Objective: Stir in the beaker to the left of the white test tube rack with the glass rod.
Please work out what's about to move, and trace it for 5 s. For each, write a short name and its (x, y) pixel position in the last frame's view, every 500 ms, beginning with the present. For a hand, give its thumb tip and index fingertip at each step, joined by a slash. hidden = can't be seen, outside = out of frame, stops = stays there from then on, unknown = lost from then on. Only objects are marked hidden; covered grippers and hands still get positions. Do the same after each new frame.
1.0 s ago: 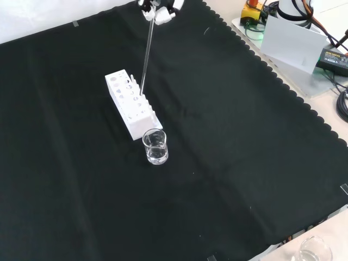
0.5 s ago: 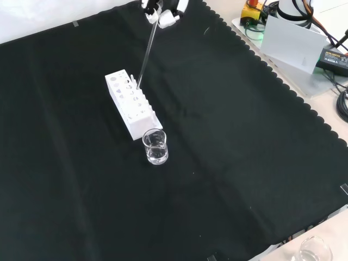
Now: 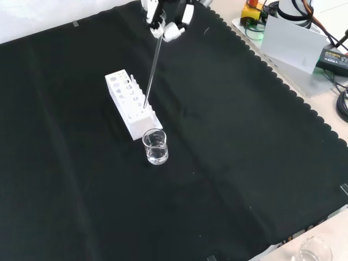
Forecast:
glass rod: (154, 63) (169, 88) (169, 92) (169, 96) (162, 96) (159, 97) (160, 105) (160, 114) (158, 114) (155, 111) (154, 114)
five-fingered robot hand: (165, 38)/(158, 35) (179, 62)/(172, 61) (178, 66)/(172, 65) (178, 71)/(171, 70) (171, 71)/(165, 70) (168, 74)/(161, 74) (168, 82)/(161, 83) (166, 93)/(160, 94) (163, 93)/(157, 94) (161, 91)/(155, 92) (160, 94)/(154, 95)

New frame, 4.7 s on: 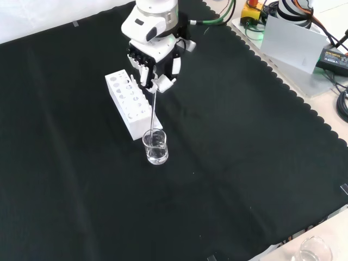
glass rod: (153, 110) (154, 117) (155, 120) (156, 116) (157, 111) (151, 115) (144, 115) (150, 109) (156, 110) (158, 116) (159, 120)
five-fingered robot hand: (159, 90)/(153, 91) (160, 97)/(154, 98) (160, 100)/(154, 101) (161, 97)/(155, 98) (162, 93)/(156, 95) (154, 97)/(148, 99) (146, 98)/(140, 100) (153, 91)/(147, 92) (160, 91)/(154, 93) (163, 96)/(157, 98) (165, 99)/(159, 102)

